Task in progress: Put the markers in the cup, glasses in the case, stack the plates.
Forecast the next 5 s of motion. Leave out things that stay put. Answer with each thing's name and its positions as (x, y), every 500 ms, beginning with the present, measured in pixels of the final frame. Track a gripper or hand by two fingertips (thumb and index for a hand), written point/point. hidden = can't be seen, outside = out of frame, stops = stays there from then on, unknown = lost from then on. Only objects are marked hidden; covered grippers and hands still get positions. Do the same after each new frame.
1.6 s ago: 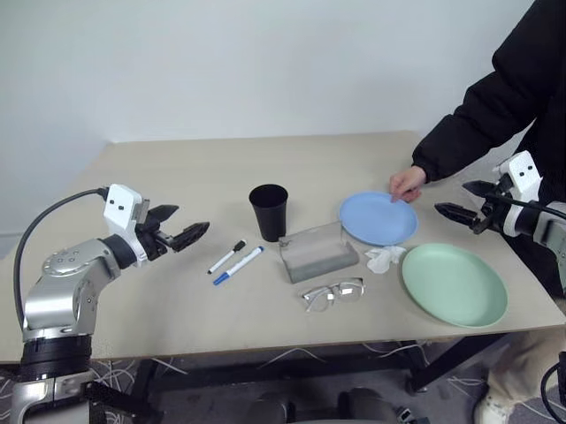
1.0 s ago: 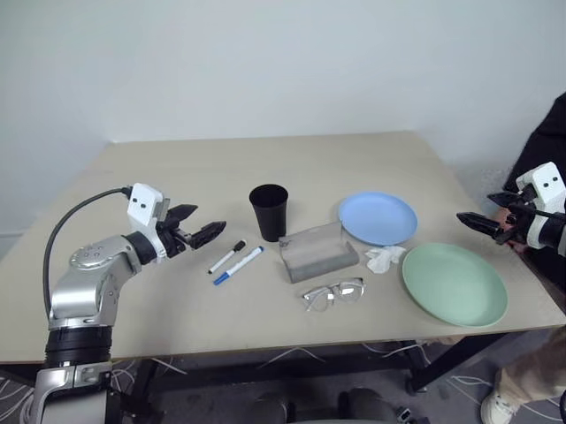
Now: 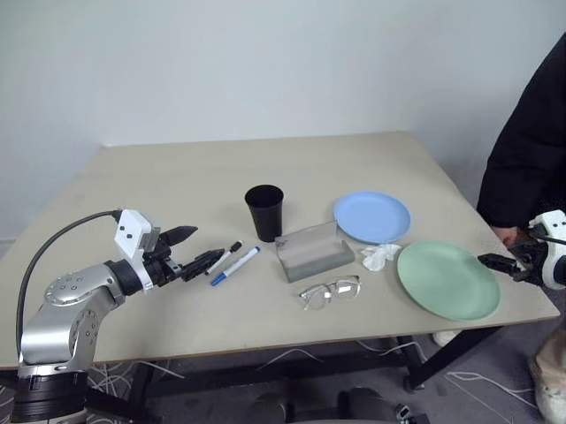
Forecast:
green plate: (448, 280) (444, 276) (439, 273) (427, 249) (395, 224) (368, 206) (365, 210) (362, 213) stops
crumpled white tissue: (379, 257) (377, 256) (375, 255) (373, 255) (374, 256) (375, 257) (371, 256) stops
grey glasses case: (314, 252) (313, 251) (311, 250) (309, 250) (309, 253) (308, 254) (305, 254) stops
left gripper: (198, 228)/(225, 251) (197, 229)/(224, 252) (196, 231)/(223, 252) (195, 229)/(222, 250) (190, 229)/(219, 249) (185, 229)/(216, 249) (181, 228)/(212, 248) (182, 227)/(213, 247) stops
right gripper: (508, 249)/(478, 257) (493, 252)/(473, 256) (478, 255)/(468, 256) (461, 238)/(457, 236) (427, 215)/(423, 212) (399, 198)/(396, 193) (396, 200)/(392, 201) (396, 209)/(384, 216) (400, 224)/(377, 232) (387, 238)/(366, 249) (374, 246)/(355, 259)
human hand: (504, 246)/(510, 248) outside outside outside outside (513, 208)/(522, 210) (504, 202)/(514, 205) (517, 213)/(528, 217) (535, 228)/(543, 231) (538, 228)/(547, 232) (539, 226)/(549, 229)

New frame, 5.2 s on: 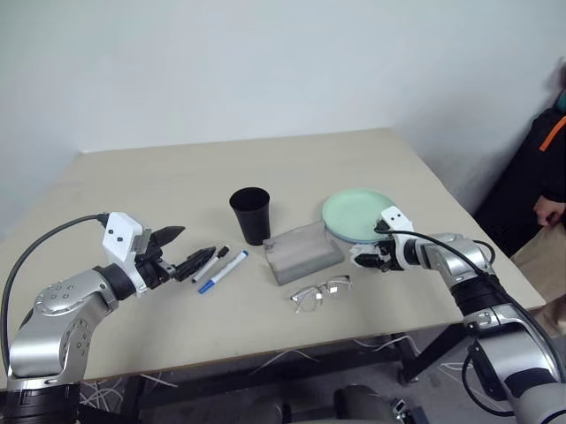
crumpled white tissue: (367, 255) (363, 251) (366, 235) (369, 218) (369, 211) (366, 215) (369, 215) (373, 215) stops
left gripper: (186, 228)/(216, 247) (186, 227)/(216, 247) (189, 227)/(221, 248) (192, 227)/(226, 248) (201, 225)/(234, 248) (242, 226)/(267, 254) (301, 238)/(317, 273) (322, 257)/(331, 291) (329, 267)/(335, 300) (331, 272)/(335, 305) (332, 278)/(335, 297)
right gripper: (371, 247)/(355, 260) (364, 249)/(361, 253) (367, 232)/(363, 236) (370, 215)/(366, 219) (381, 199)/(369, 208) (403, 190)/(383, 211) (411, 192)/(399, 221) (409, 198)/(401, 231) (416, 204)/(410, 239) stops

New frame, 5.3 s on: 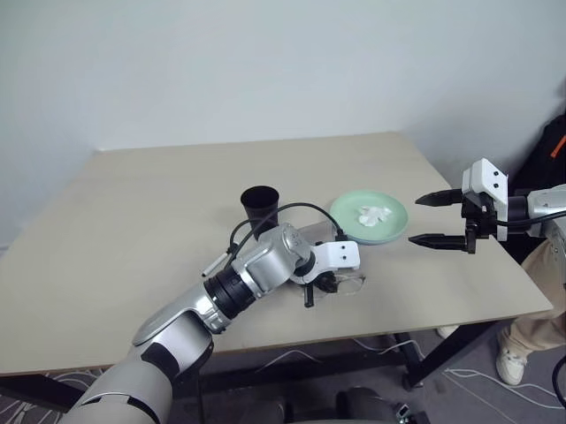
clear-framed glasses: (334, 286) (333, 284) (338, 287) (336, 288) (336, 288) (337, 289) (337, 279) (331, 253) (319, 239) (319, 252) (316, 249)
left gripper: (333, 282)/(335, 291) (332, 282)/(333, 291) (331, 271)/(340, 291) (328, 267)/(337, 294) (334, 270)/(341, 293) (337, 276)/(342, 290) (335, 269)/(338, 275) (327, 242)/(330, 247) (318, 229)/(321, 234) (317, 241)/(318, 246) (314, 241)/(315, 246)
right gripper: (415, 202)/(408, 238) (411, 202)/(405, 239) (407, 205)/(401, 242) (407, 205)/(401, 242) (406, 205)/(400, 241) stops

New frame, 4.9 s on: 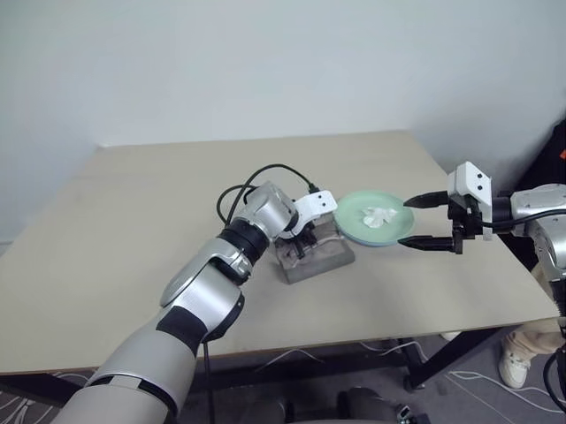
clear-framed glasses: (316, 246) (319, 257) (320, 261) (321, 262) stops
left gripper: (313, 238)/(315, 243) (317, 249)/(319, 255) (320, 254)/(322, 259) (321, 253)/(324, 261) (320, 247)/(329, 265) (317, 234)/(328, 252) (310, 218)/(313, 224) (303, 223)/(306, 229) (309, 236)/(310, 241) stops

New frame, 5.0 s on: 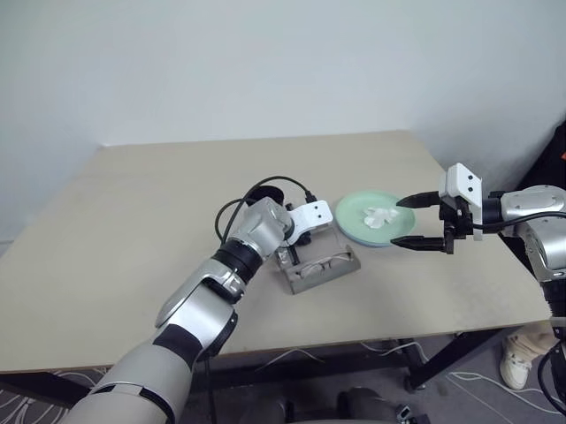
left gripper: (306, 238)/(308, 243) (305, 235)/(307, 241) (304, 233)/(306, 238) (307, 231)/(309, 237) (296, 239)/(298, 244) (286, 247)/(288, 251) (276, 252)/(279, 255) (272, 255)/(275, 258) (279, 254)/(284, 259) (288, 250)/(297, 259) (296, 249)/(306, 265)

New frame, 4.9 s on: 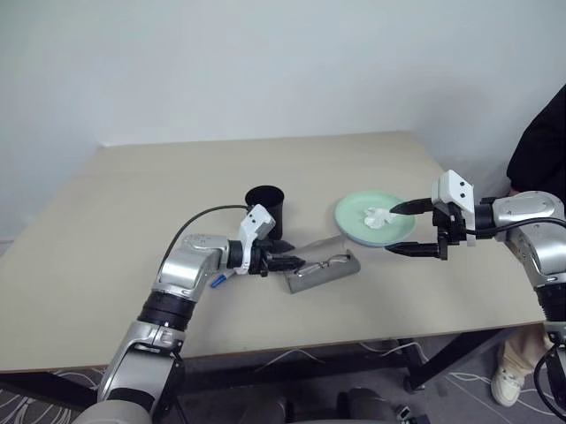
left gripper: (295, 247)/(306, 262) (296, 258)/(305, 273) (300, 250)/(308, 263) (305, 238)/(311, 247) (310, 226)/(314, 231) (316, 227)/(321, 231) (320, 227)/(325, 232) (317, 229)/(320, 233) (315, 231)/(317, 236) (315, 247)/(317, 252) (316, 258)/(318, 263)
human hand: (511, 210)/(519, 215) outside outside outside outside outside outside outside outside outside (486, 210)/(493, 215)

